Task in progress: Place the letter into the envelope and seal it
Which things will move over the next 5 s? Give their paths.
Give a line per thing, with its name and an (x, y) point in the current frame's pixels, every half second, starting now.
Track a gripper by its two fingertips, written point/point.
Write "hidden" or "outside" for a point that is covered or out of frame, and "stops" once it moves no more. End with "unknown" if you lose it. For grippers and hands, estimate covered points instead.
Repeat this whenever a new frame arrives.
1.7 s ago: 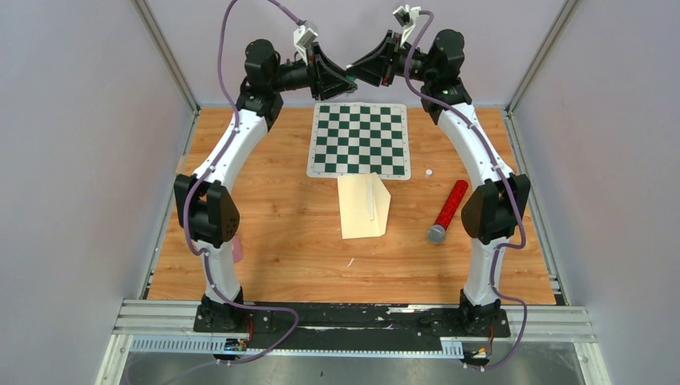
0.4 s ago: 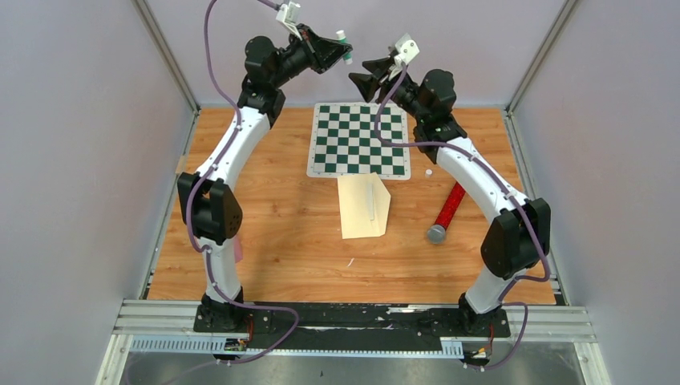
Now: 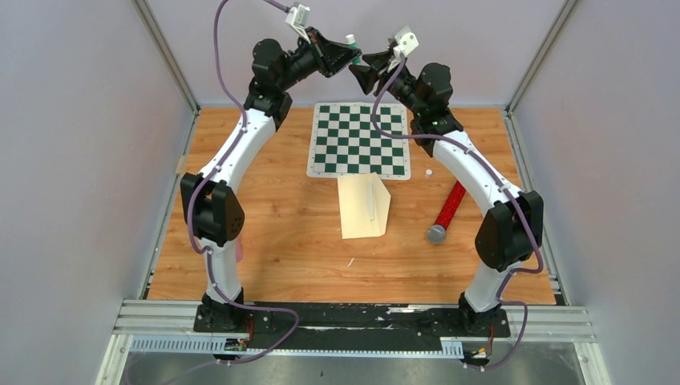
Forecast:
green and white glue stick: (353, 50) (351, 50) (357, 64) (352, 65) (351, 62) (352, 61) (354, 66) (358, 76) (357, 77) (350, 66) (353, 66)
robot's left gripper: (357, 49)/(358, 49) (357, 47)/(358, 47) (361, 65)/(362, 66) (360, 69)/(361, 70) (355, 60)/(356, 60) (357, 59)/(358, 60) (359, 60)/(360, 61) (359, 67)/(360, 68) (360, 76)/(361, 77) (354, 64)/(356, 65) (357, 64)/(358, 66)
robot's right gripper: (350, 66)/(361, 57) (351, 63)/(356, 59) (359, 82)/(359, 78) (359, 89)/(360, 85) (346, 95)/(358, 82) (350, 79)/(360, 70) (351, 76)/(354, 73) (356, 85)/(357, 81) (361, 101)/(360, 93) (351, 96)/(360, 84) (351, 82)/(361, 72)

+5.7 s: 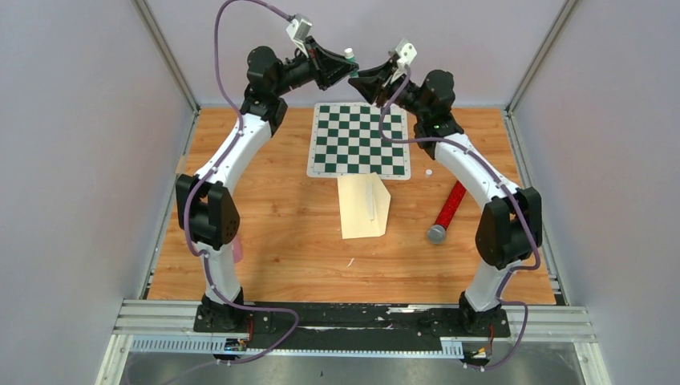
green and white glue stick: (352, 64) (356, 73) (347, 60) (348, 61) (347, 59) (348, 60) (348, 59) (349, 60) (352, 63) (345, 45) (343, 42)
robot's left gripper: (356, 63)/(358, 64) (359, 72)/(359, 73) (351, 58)/(352, 59) (354, 60)/(355, 61) (352, 57)/(353, 58) (353, 58)/(354, 59) (353, 58)/(354, 59) (354, 59)/(355, 60) (355, 62)/(356, 63) (347, 43)/(349, 43) (345, 41)/(347, 40)
robot's right gripper: (351, 79)/(355, 74) (355, 90)/(354, 86) (354, 103)/(360, 93) (341, 94)/(351, 79) (346, 86)/(355, 75) (345, 81)/(354, 71) (347, 75)/(350, 72) (350, 79)/(351, 76) (352, 86)/(353, 79) (344, 78)/(358, 63) (344, 57)/(359, 43)

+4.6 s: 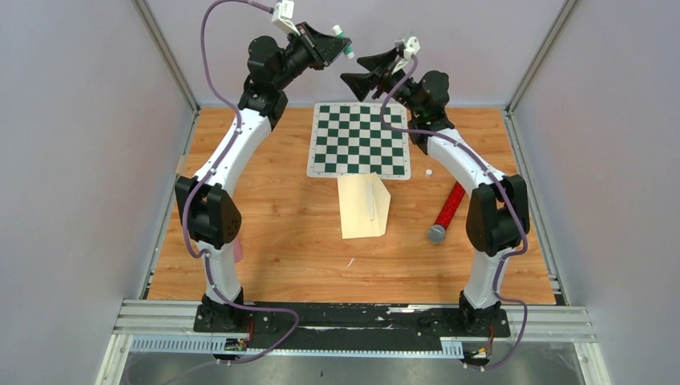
green and white glue stick: (343, 41) (343, 42) (342, 43) (342, 43) (347, 54) (359, 88) (359, 106) (358, 109) (357, 113) hidden hidden
robot's left gripper: (346, 40)/(348, 39) (345, 41)/(347, 40) (345, 41)/(347, 40) (346, 41)/(347, 41) (342, 43)/(350, 40) (309, 97)/(318, 119) (336, 108)/(336, 127) (349, 100)/(348, 114) (354, 109)/(353, 113) stops
robot's right gripper: (344, 73)/(359, 58) (344, 57)/(358, 44) (344, 51)/(350, 45) (340, 54)/(348, 45) (341, 54)/(345, 49) (373, 101)/(375, 97) (364, 114)/(366, 112) (361, 121)/(363, 120) (358, 121)/(360, 120) (358, 121)/(360, 120) (356, 118)/(362, 114)

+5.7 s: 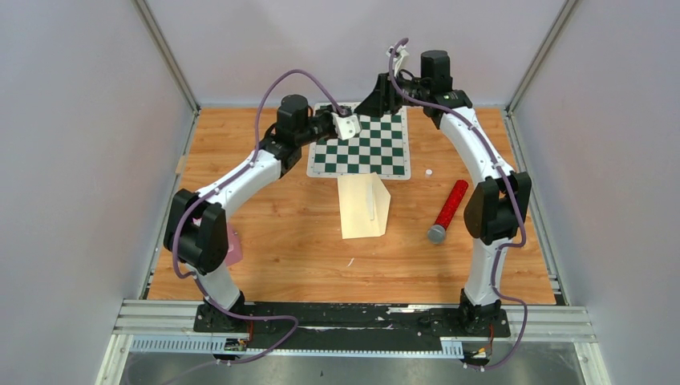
robot's left gripper: (351, 111)/(353, 117) (353, 117)/(354, 123) (353, 116)/(355, 122) (354, 115)/(356, 120) (354, 116)/(356, 121) (349, 110)/(354, 124) (320, 134)/(326, 137) (343, 176)/(343, 176) (352, 185)/(352, 185) stops
robot's right gripper: (355, 111)/(363, 107) (356, 111)/(363, 108) (356, 114)/(363, 111) (355, 118)/(360, 116) (355, 117)/(358, 116) (357, 117)/(360, 116) (374, 142)/(376, 138) (366, 184)/(369, 180) (364, 195)/(366, 191) stops

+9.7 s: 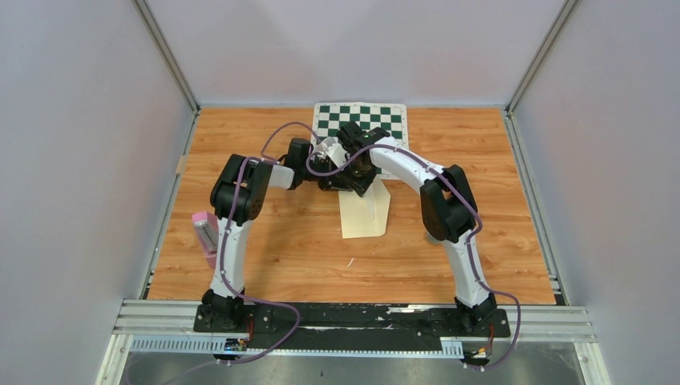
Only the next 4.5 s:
green and white glue stick: hidden hidden hidden hidden hidden hidden (378, 38) (369, 42) (361, 51) (357, 54)
robot's left gripper: (352, 189)/(352, 189) (352, 188)/(352, 188) (353, 188)/(353, 188) (353, 187)/(353, 187) (353, 187)/(353, 187) (348, 152)/(349, 152) (323, 29)/(335, 32) (335, 30)/(344, 34) (349, 36)/(355, 41) (353, 37)/(354, 38)
robot's right gripper: (362, 195)/(365, 190) (360, 193)/(363, 189) (361, 204)/(363, 199) (363, 205)/(365, 201) (360, 186)/(363, 182) (388, 111)/(393, 108) (375, 49)/(381, 46) (359, 47)/(365, 42) (355, 49)/(362, 44) (349, 52)/(355, 47)

